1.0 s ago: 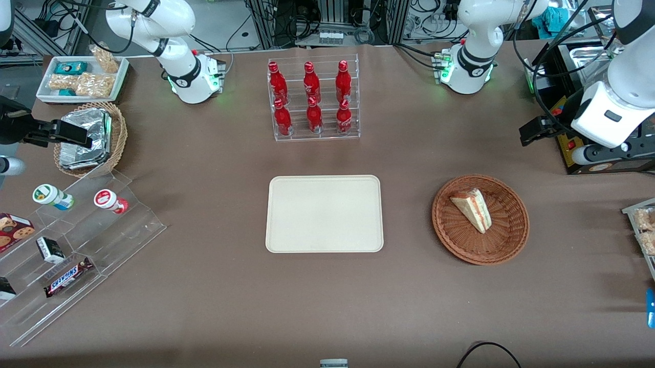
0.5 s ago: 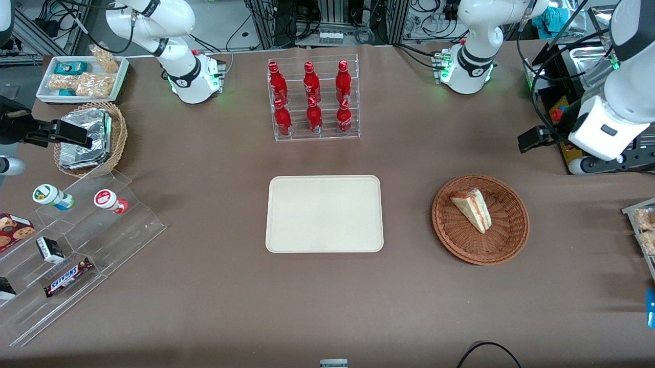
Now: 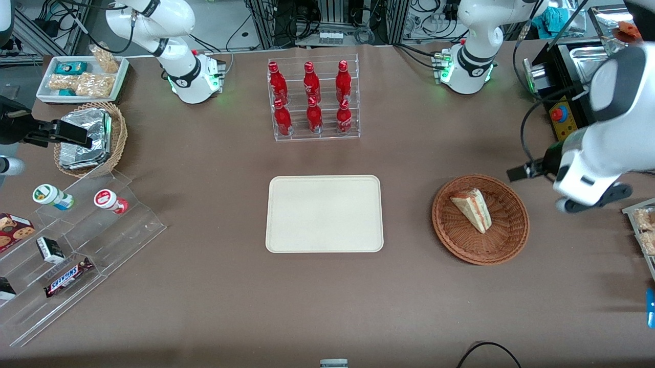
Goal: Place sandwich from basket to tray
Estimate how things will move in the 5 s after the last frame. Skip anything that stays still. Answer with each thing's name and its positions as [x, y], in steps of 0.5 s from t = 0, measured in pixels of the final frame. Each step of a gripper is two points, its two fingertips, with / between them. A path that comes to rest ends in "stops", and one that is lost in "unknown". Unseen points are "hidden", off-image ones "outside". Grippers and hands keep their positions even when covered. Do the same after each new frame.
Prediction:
triangular sandwich: [472, 209] [472, 209] [472, 209] [472, 209] [471, 209] [471, 210] [470, 210] hidden hidden hidden [342, 198]
gripper: [511, 175]/[546, 164] [482, 206]/[509, 190] [471, 211]/[493, 191] [465, 216]/[484, 197] [469, 217]/[487, 198] [464, 218]/[482, 200] [467, 214]/[474, 206] [474, 214]/[477, 211] [438, 201]/[443, 199] [373, 184]/[378, 183] [338, 183]/[345, 183]

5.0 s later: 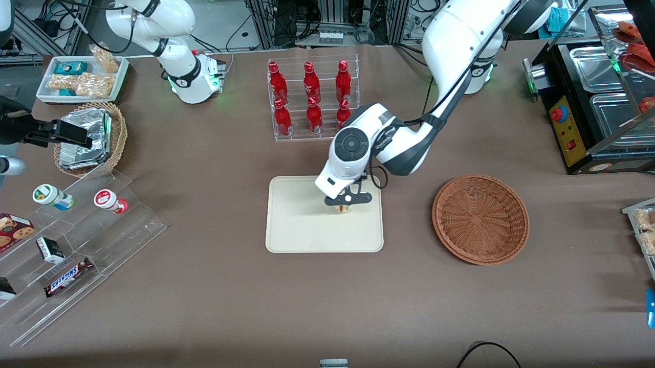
triangular sandwich: [343, 198] [333, 199] [330, 201] stops
gripper: [339, 183]/[345, 183] [329, 185]/[338, 184] [322, 193]/[335, 192] [313, 197]/[338, 194] [331, 192]/[360, 188] [399, 185]/[431, 183] [476, 161]/[510, 156] [493, 139]/[530, 129] [508, 113]/[547, 101] [505, 123]/[545, 112] [507, 130]/[547, 119]

